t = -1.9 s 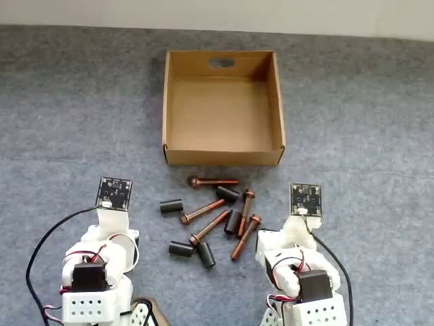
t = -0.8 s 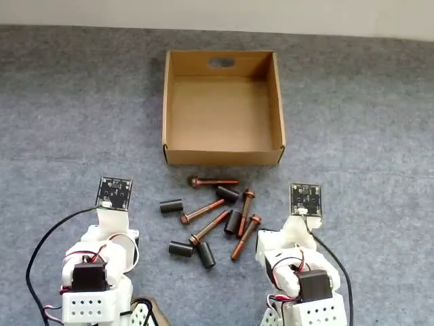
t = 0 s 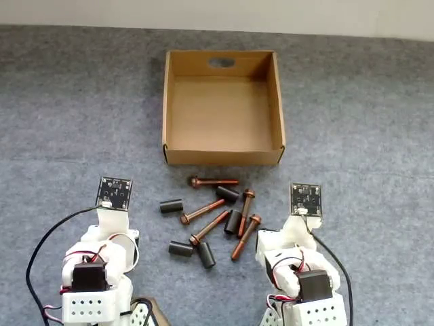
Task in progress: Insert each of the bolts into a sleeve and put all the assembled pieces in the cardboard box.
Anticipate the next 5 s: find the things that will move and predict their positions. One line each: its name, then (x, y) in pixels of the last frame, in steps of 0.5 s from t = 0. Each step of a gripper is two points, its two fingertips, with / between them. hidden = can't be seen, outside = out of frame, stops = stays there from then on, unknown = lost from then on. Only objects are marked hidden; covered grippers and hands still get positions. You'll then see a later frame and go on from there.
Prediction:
right gripper: (267, 234)/(272, 233) (267, 234)/(272, 233) (261, 218)/(266, 216) (259, 198)/(264, 196) (260, 190)/(264, 187) (278, 175)/(303, 166) (283, 165)/(315, 156) (252, 190)/(279, 181) (230, 215)/(254, 204) (226, 223)/(250, 211) (222, 217)/(246, 206)

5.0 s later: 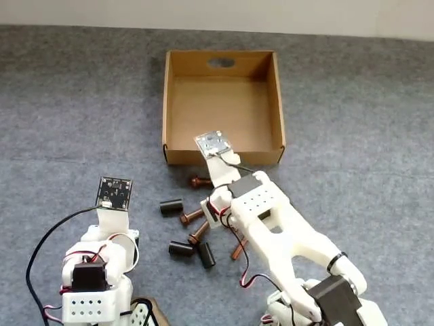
right gripper: (222, 217)/(246, 206) (214, 218)/(237, 205) (219, 219)/(243, 207) (224, 220)/(247, 209) (227, 221)/(250, 211) (222, 223)/(244, 211) (222, 221)/(238, 212) (225, 220)/(240, 213) (246, 213)/(261, 207) (295, 222)/(311, 219) (297, 221)/(313, 218)

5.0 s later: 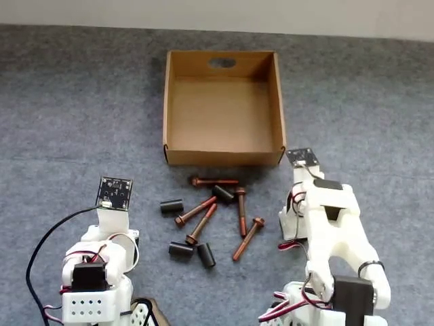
left gripper: (114, 234)/(121, 234) (114, 234)/(121, 234) (114, 231)/(121, 231) (70, 162)/(91, 160) (112, 153)/(134, 159) (178, 178)/(198, 187) (170, 178)/(193, 179) (173, 181)/(194, 182) (175, 181)/(196, 182) (178, 179)/(198, 181) (179, 178)/(200, 180)
right gripper: (297, 221)/(313, 218) (299, 215)/(315, 213) (296, 217)/(312, 217) (296, 221)/(311, 221) (312, 219)/(328, 223) (324, 224)/(338, 231) (321, 223)/(335, 229) stops

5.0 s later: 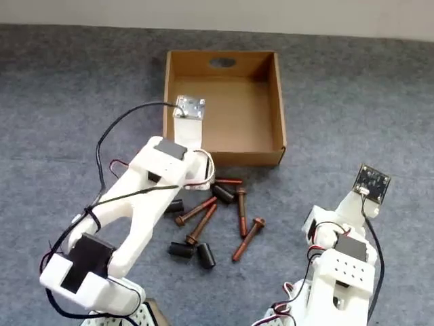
copper bolt: (218, 180) (218, 180) (205, 185) (193, 185) (191, 184) (191, 185) (189, 186) (179, 185) (151, 188) (124, 195) (126, 199)
left gripper: (178, 178)/(199, 180) (182, 184)/(203, 186) (176, 184)/(195, 185) (156, 173)/(176, 177) (157, 183)/(178, 178) (164, 184)/(184, 177) (174, 181)/(189, 176) (173, 176)/(183, 174) (147, 178)/(157, 178) (124, 184)/(133, 188) (126, 187)/(135, 191)

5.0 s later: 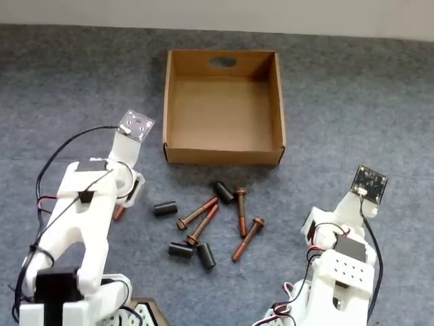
black sleeve: hidden hidden hidden hidden (257, 138) (259, 140) (262, 143) (264, 145) hidden hidden hidden
copper bolt: (126, 199) (127, 198) (142, 179) (167, 148) (193, 118) (214, 104) (233, 101) (250, 98) (267, 99) (268, 103) (270, 108)
left gripper: (126, 187)/(136, 191) (127, 185)/(136, 189) (141, 167)/(151, 171) (165, 138)/(175, 142) (189, 109)/(200, 112) (210, 95)/(222, 98) (229, 90)/(242, 93) (247, 86)/(260, 89) (262, 87)/(276, 90) (265, 90)/(278, 94) (267, 95)/(280, 99)
right gripper: (319, 224)/(334, 230) (318, 223)/(333, 229) (304, 205)/(319, 210) (280, 176)/(297, 179) (257, 147)/(274, 148) (249, 137)/(267, 137) (252, 139)/(271, 140) (254, 141)/(273, 141) (254, 141)/(273, 141) (254, 144)/(272, 144) (254, 145)/(273, 145)

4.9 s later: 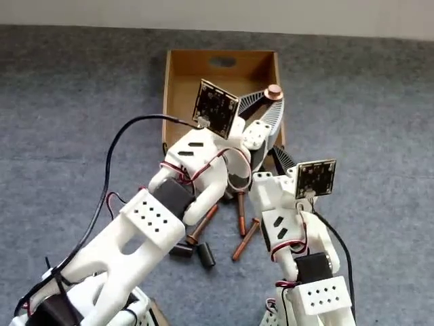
black sleeve: hidden hidden hidden hidden hidden hidden (269, 148) (268, 150) (267, 153) (272, 146) (276, 107)
copper bolt: (270, 108) (270, 109) (272, 113) (273, 118) (274, 124) (273, 127) (270, 136) (268, 150) (267, 154) (272, 147) (276, 108)
left gripper: (267, 94)/(280, 99) (267, 95)/(280, 100) (270, 100)/(282, 106) (271, 105)/(284, 111) (272, 111)/(286, 117) (265, 114)/(281, 122) (251, 123)/(269, 130) (202, 138)/(221, 141) (146, 150)/(164, 151) (146, 156)/(163, 158) (146, 156)/(163, 158)
right gripper: (254, 145)/(273, 145) (254, 145)/(273, 145) (256, 146)/(275, 146) (258, 146)/(277, 146) (260, 145)/(279, 145) (260, 144)/(279, 145) (259, 144)/(278, 144) (258, 147)/(277, 147) (256, 150)/(276, 151) (262, 143)/(282, 143) (264, 106)/(287, 105)

